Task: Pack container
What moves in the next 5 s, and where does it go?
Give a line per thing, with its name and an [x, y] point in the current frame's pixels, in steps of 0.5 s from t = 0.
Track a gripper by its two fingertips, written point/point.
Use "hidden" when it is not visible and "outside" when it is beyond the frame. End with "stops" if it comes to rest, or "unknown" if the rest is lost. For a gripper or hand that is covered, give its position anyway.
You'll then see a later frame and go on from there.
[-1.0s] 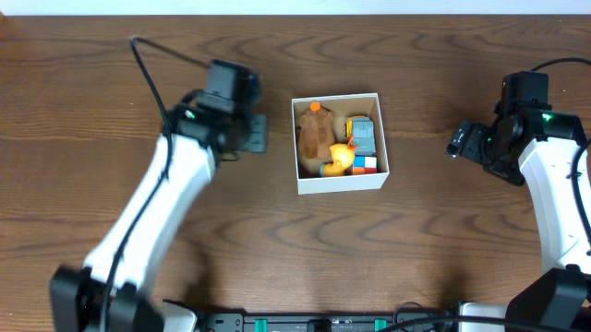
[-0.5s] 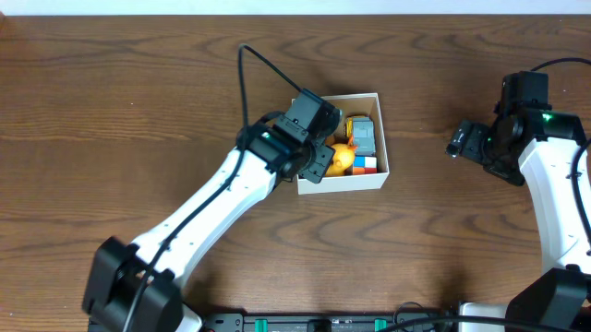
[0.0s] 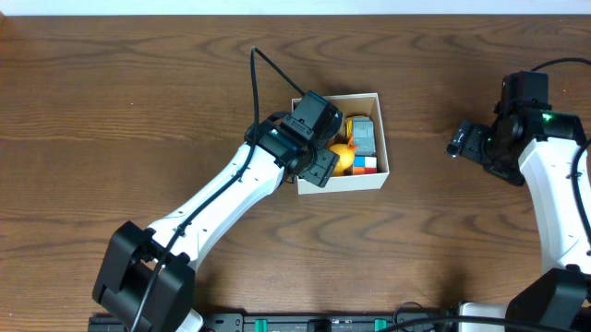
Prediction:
left gripper: [295, 160]/[311, 171] [265, 157]/[290, 166] [206, 162]/[251, 165] [147, 167]/[212, 164] [133, 183]/[203, 179] [135, 202]/[206, 198] stops
right gripper: [450, 152]/[503, 172] [449, 156]/[503, 175] [445, 168]/[502, 184] [442, 180]/[501, 194] [444, 189]/[503, 203] [446, 196]/[506, 210] [440, 190]/[500, 197] [431, 183]/[488, 181] [426, 182]/[481, 178] stops

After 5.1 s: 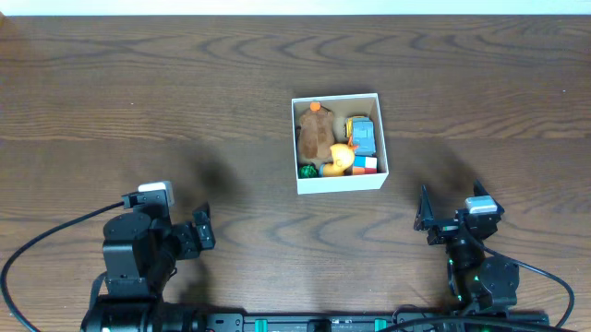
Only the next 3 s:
left gripper: [136, 205]/[206, 202] [146, 215]/[211, 213] [151, 180]/[208, 183] stops

